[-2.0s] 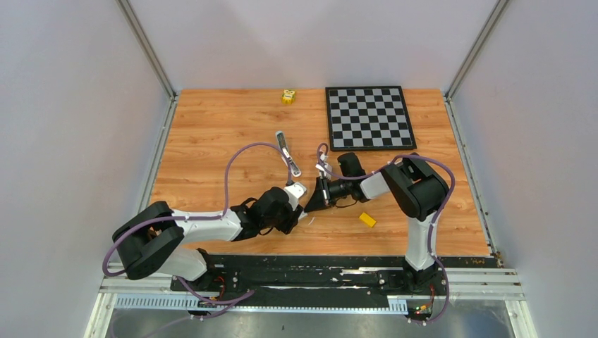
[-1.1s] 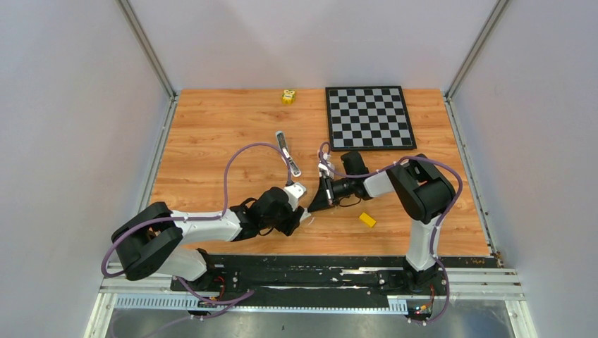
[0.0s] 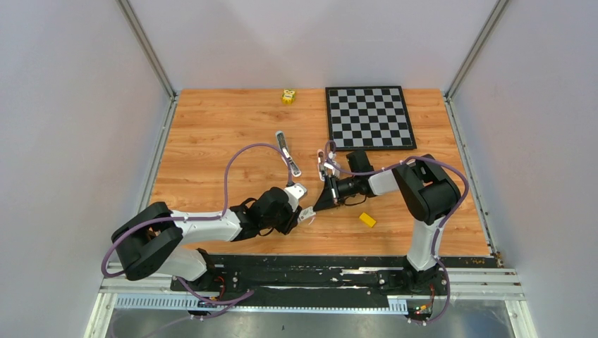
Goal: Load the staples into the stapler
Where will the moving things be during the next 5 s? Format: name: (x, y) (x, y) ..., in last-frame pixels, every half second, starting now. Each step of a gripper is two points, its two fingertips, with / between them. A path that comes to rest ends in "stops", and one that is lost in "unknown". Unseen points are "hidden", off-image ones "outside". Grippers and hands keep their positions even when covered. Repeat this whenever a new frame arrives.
robot's left gripper: (292, 218)/(298, 223) (291, 212)/(302, 223) (296, 215)/(301, 221) (297, 216)/(301, 221) (297, 216)/(301, 220) (297, 217)/(301, 220) (297, 217)/(301, 221) (296, 213)/(311, 221) (302, 214)/(320, 222) (298, 216)/(310, 222) (299, 216)/(311, 225)

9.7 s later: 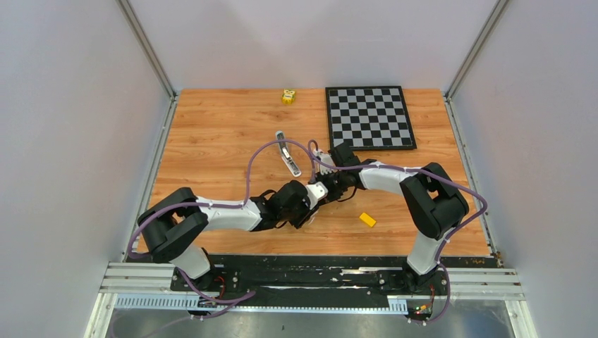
small staple box: (310, 214) (311, 214) (317, 209) (327, 203) (331, 206) stops
robot's left gripper: (304, 211)/(309, 218) (300, 213)/(305, 220) (296, 214)/(302, 221) (278, 200)/(287, 205) (251, 194)/(266, 197) (295, 194)/(306, 197) (314, 197)/(323, 200) (316, 202)/(324, 204) (320, 202)/(327, 204) stops
robot's right gripper: (315, 206)/(315, 206) (315, 206)/(315, 206) (322, 201)/(322, 201) (334, 198)/(334, 198) (337, 199)/(342, 198) (334, 205)/(338, 204) (330, 204)/(336, 202) (329, 205)/(335, 203) (329, 205)/(334, 204) (328, 204)/(334, 203) (329, 200)/(333, 199)

